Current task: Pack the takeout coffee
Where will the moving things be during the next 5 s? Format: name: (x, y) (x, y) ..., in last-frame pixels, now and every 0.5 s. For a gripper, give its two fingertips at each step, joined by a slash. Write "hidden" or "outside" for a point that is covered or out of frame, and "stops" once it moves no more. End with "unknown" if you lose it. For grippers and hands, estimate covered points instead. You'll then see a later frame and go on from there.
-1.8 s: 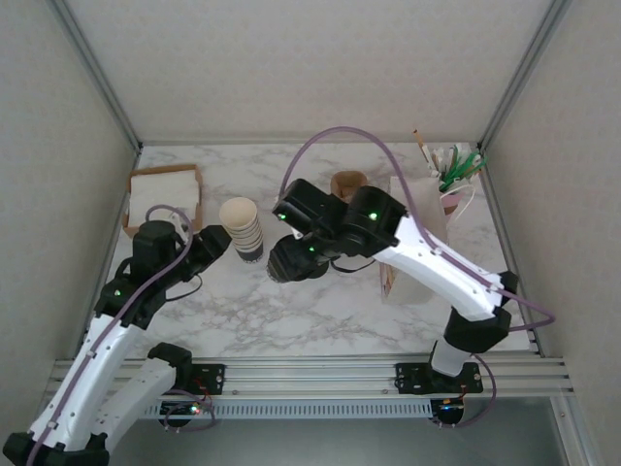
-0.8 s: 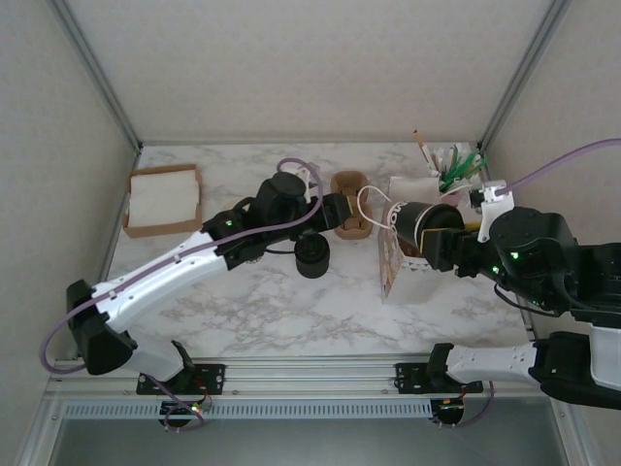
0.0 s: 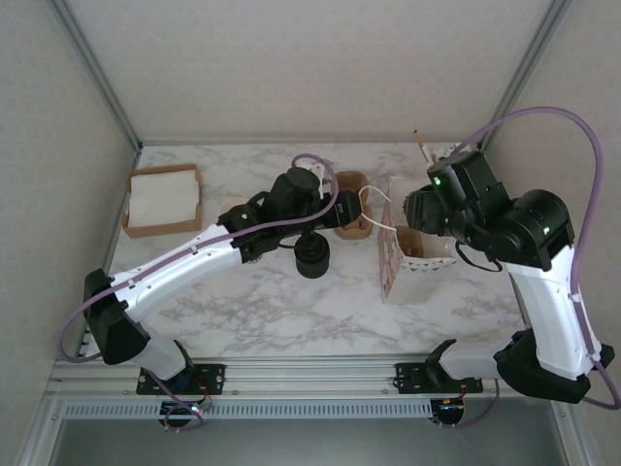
black lidded coffee cup: (424, 213) (418, 225) (418, 235) (418, 239) hidden hidden hidden hidden hidden hidden hidden
robot's left gripper: (341, 205)/(358, 202) (339, 205)/(356, 203) (338, 208)/(355, 206) (340, 207)/(357, 205) (341, 208)/(357, 206) (344, 212)/(361, 211) (350, 211)/(366, 209) (361, 209)/(369, 208) stops
robot's right gripper: (419, 206)/(452, 208) (411, 220)/(442, 222) (412, 229)/(443, 231) (409, 234)/(440, 235) (408, 242)/(438, 243) (408, 253)/(437, 253) (410, 262)/(439, 262) (406, 263)/(434, 264) (405, 261)/(432, 262) stops

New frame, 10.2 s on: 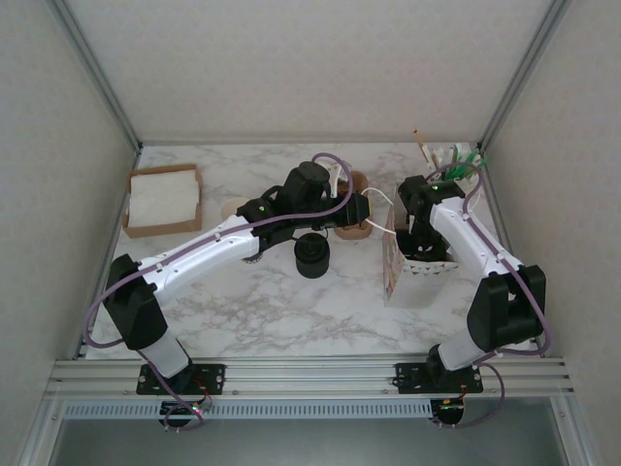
robot's left gripper: (361, 208)/(370, 207) (360, 209)/(371, 207) (362, 209)/(374, 207) (363, 207)/(375, 205) (364, 207)/(376, 205) (366, 207)/(378, 205) (365, 207)/(378, 205) (366, 206)/(378, 204) (363, 196)/(378, 194) (345, 192)/(369, 192) (297, 191)/(321, 193)
robot's right gripper: (402, 265)/(428, 266) (401, 265)/(429, 267) (401, 265)/(433, 266) (402, 259)/(436, 262) (405, 254)/(441, 257) (407, 247)/(444, 250) (411, 240)/(448, 245) (416, 235)/(454, 241) (423, 227)/(461, 234) (435, 217)/(472, 225) (463, 228)/(505, 238)

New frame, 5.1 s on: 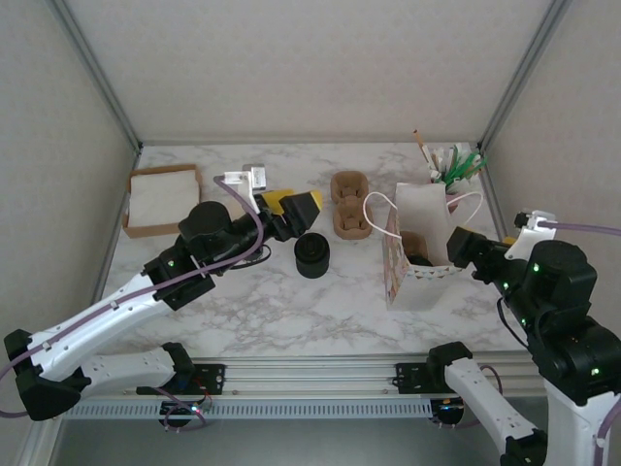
robot's left gripper: (293, 191)/(318, 192) (290, 194)/(318, 193) (310, 206)/(339, 206) (324, 217)/(345, 218) (324, 218)/(345, 218) (328, 229)/(348, 229) (334, 234)/(353, 234) stops
robot's right gripper: (460, 227)/(503, 238) (449, 214)/(490, 227) (484, 212)/(518, 229) (504, 228)/(524, 248) (492, 247)/(501, 270) (475, 249)/(479, 270) (463, 244)/(466, 265) (448, 247)/(451, 267) (437, 251)/(440, 271) (427, 252)/(430, 271) (420, 257)/(422, 276)

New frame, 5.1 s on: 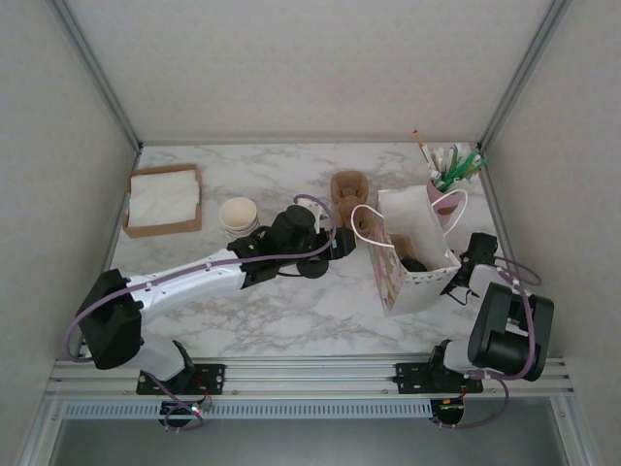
green wrapped straw: (454, 179) (454, 179) (454, 179) (454, 179) (454, 179) (453, 179) (452, 179) (451, 179) (451, 177) (454, 171) (470, 159)
robot's left gripper: (336, 239)/(354, 238) (344, 239)/(362, 238) (341, 234)/(360, 233) (307, 210)/(332, 206) (308, 182)/(338, 179) (311, 185)/(340, 182) (310, 185)/(340, 181) (309, 185)/(338, 181) (309, 185)/(338, 182) (309, 185)/(338, 181) (308, 178)/(336, 175)
robot's right gripper: (419, 258)/(421, 277) (413, 261)/(416, 280) (438, 241)/(447, 261) (465, 188)/(483, 209) (466, 158)/(476, 168) (463, 164)/(468, 170) (462, 163)/(466, 167) (462, 160)/(465, 163) (464, 163)/(464, 163) (475, 152)/(475, 152) (494, 141)/(494, 141)

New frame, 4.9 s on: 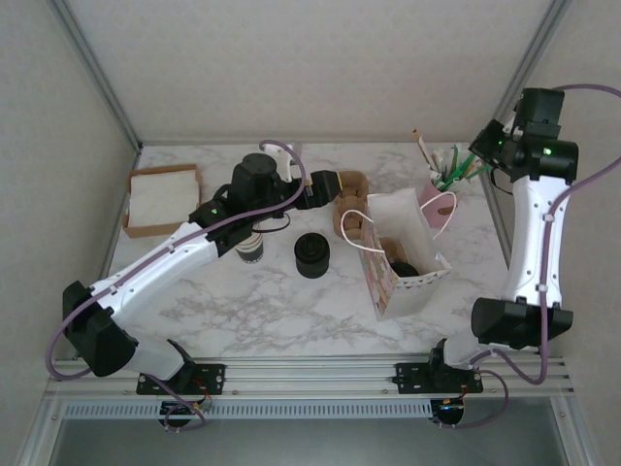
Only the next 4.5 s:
green wrapped straw: (462, 165) (501, 135) (448, 159) (425, 183) (421, 208) (413, 224) (401, 227) (394, 231) (390, 236) (391, 240)
robot's left gripper: (309, 181)/(337, 178) (303, 169)/(330, 168) (313, 176)/(338, 183) (309, 187)/(336, 193) (305, 190)/(334, 195) (305, 193)/(334, 197) (306, 194)/(336, 198) (306, 194)/(336, 197) (308, 196)/(339, 200) (310, 197)/(341, 200)
robot's right gripper: (486, 146)/(486, 146) (511, 133)/(511, 133) (478, 156)/(478, 156) (452, 202)/(452, 202) (447, 216)/(447, 216) (446, 214)/(446, 214) (420, 213)/(420, 213) (399, 218)/(399, 218) (396, 222)/(396, 223) (393, 222)/(401, 224)

